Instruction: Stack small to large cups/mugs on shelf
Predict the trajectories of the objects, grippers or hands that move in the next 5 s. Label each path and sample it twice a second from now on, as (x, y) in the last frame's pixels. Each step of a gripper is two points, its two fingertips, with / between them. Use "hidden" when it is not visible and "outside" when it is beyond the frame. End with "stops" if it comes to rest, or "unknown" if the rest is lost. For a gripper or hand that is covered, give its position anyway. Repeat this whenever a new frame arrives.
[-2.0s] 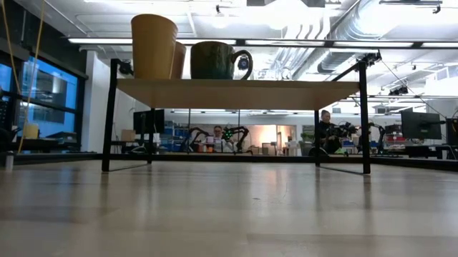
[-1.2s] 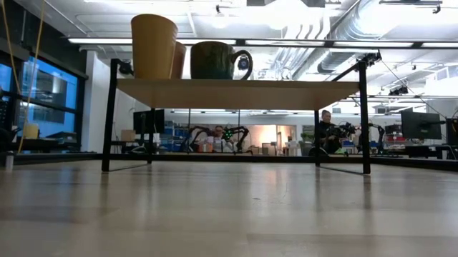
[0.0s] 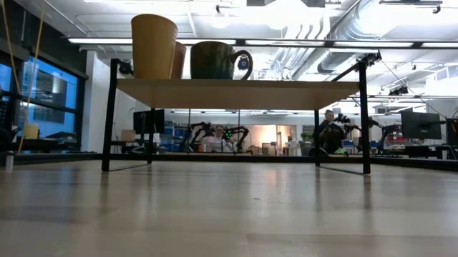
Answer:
red mug with white handle: hidden hidden hidden (293, 27) (289, 36) (285, 47) (285, 52) stops
robot's right gripper: outside outside outside (309, 26)/(309, 26) (304, 52)/(304, 52) (304, 52)/(305, 53) (300, 54)/(307, 55) (289, 39)/(301, 44) (281, 23)/(290, 28) (314, 59)/(314, 59) (290, 73)/(290, 73)

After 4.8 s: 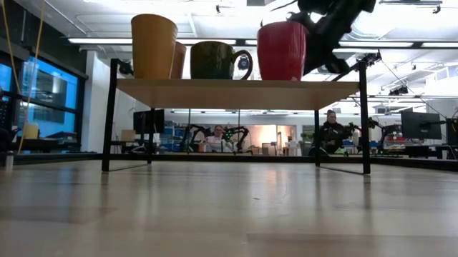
red mug with white handle: (282, 52) (282, 52) (281, 52) (279, 51) (277, 50) (275, 50) (275, 50) (276, 49) (258, 43) (236, 35) (225, 40)
robot's right gripper: (297, 77)/(297, 77) (291, 67)/(291, 67) (299, 65)/(299, 65) (310, 58)/(310, 58) (312, 49)/(312, 49) (284, 20)/(285, 23) (274, 24)/(283, 36) (284, 49)/(293, 57) (275, 47)/(275, 48) (237, 20)/(238, 20) (238, 49)/(238, 49)

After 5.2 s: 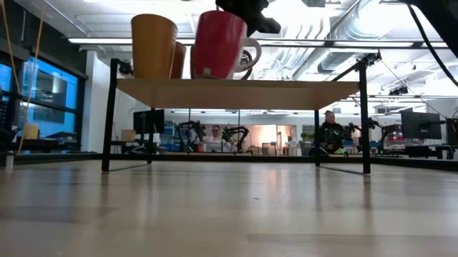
robot's right gripper: (235, 49)/(235, 49) (232, 50)/(233, 51) (222, 45)/(228, 50) (232, 20)/(241, 30) (296, 15)/(302, 22) outside outside outside outside/(302, 5) stops

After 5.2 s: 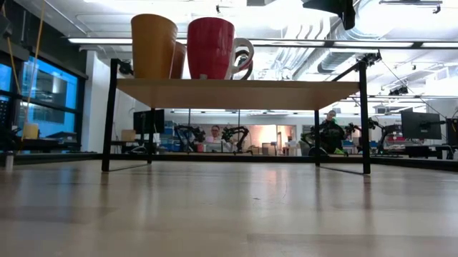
clear glass mug: hidden hidden hidden hidden hidden (242, 1) hidden hidden hidden (312, 1) (295, 1)
robot's right gripper: outside/(302, 5) outside/(302, 5) outside/(302, 5) outside/(302, 5) outside outside outside outside outside outside outside

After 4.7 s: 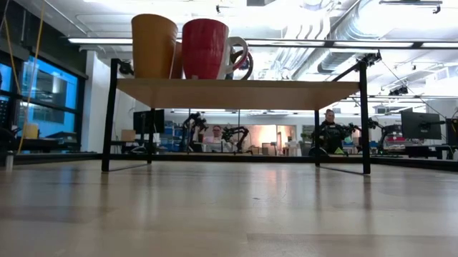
clear glass mug: (312, 1) (283, 1) (276, 16) (274, 33) (272, 51) (275, 58) stops
robot's right gripper: outside outside outside (294, 32)/(294, 32) (291, 40)/(291, 40) (293, 54)/(293, 54) (294, 50)/(294, 56) (324, 8)/(322, 23) outside outside outside

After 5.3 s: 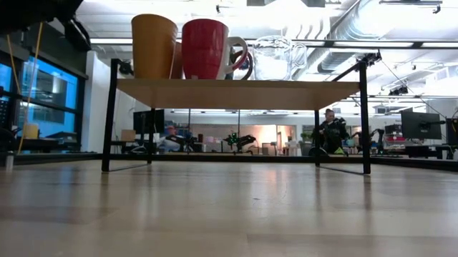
robot's left gripper: outside (109, 7)/(109, 7) (117, 29)/(117, 29) (118, 55)/(118, 55) (116, 62)/(116, 62) stops
robot's right gripper: outside outside outside outside outside outside outside outside (386, 44)/(386, 44) stops

